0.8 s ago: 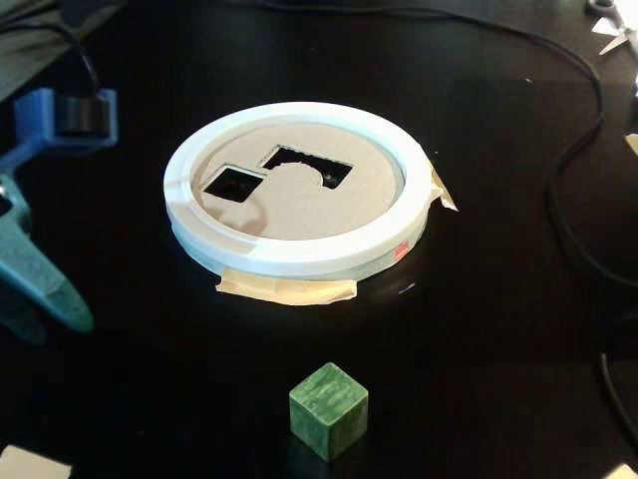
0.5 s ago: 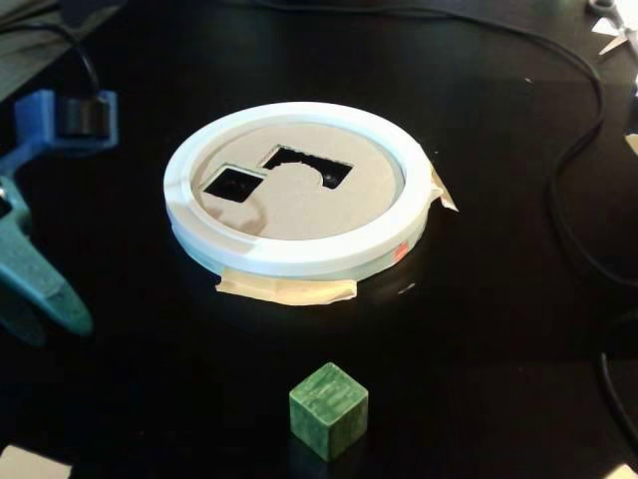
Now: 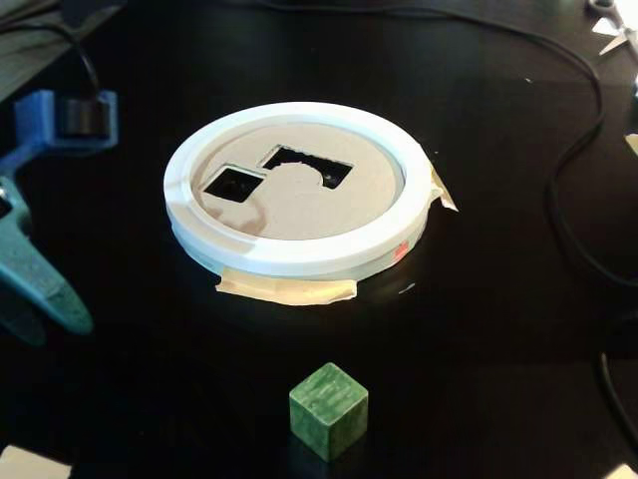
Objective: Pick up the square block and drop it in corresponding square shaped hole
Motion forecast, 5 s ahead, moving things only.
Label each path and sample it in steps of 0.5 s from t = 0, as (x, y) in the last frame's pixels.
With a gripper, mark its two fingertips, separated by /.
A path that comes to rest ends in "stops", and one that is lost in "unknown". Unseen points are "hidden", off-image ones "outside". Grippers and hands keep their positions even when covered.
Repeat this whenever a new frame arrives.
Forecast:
green cube block: (329, 411) (329, 411) (329, 411) (329, 411) (329, 411) (329, 411) (329, 411) (329, 411) (326, 409) (305, 394) (313, 330)
gripper: (58, 351)/(104, 352) (58, 351)/(104, 352) (58, 351)/(104, 352) (58, 351)/(104, 352) (103, 241)/(147, 196) (224, 241)/(311, 246) (296, 332)/(398, 380) (289, 386)/(386, 450) (283, 400)/(359, 455) (283, 402)/(314, 424) (293, 367)/(323, 384)

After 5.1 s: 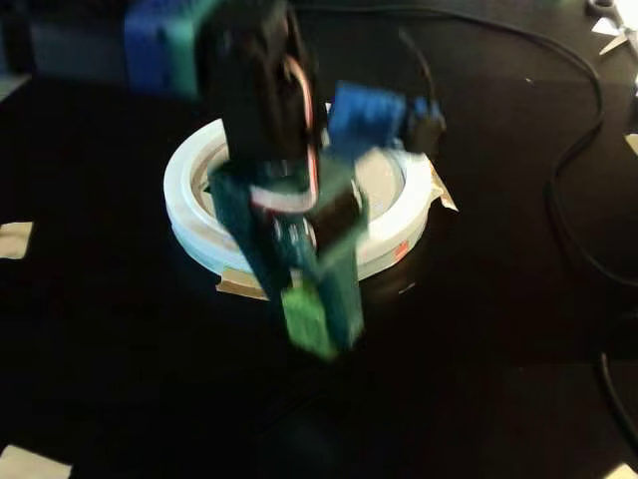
green cube block: (316, 315) (302, 78) (287, 12) (261, 71) (234, 130) (228, 156) (231, 174) (234, 179) stops
gripper: (304, 331)/(336, 345) (291, 98)/(323, 96) (274, 27)/(305, 21) (166, 101)/(196, 104) (222, 150)/(251, 152) (209, 182)/(237, 186) (208, 183)/(266, 191) (200, 129)/(285, 132) (114, 171)/(199, 175) (56, 281)/(87, 262) (58, 335)/(96, 332)

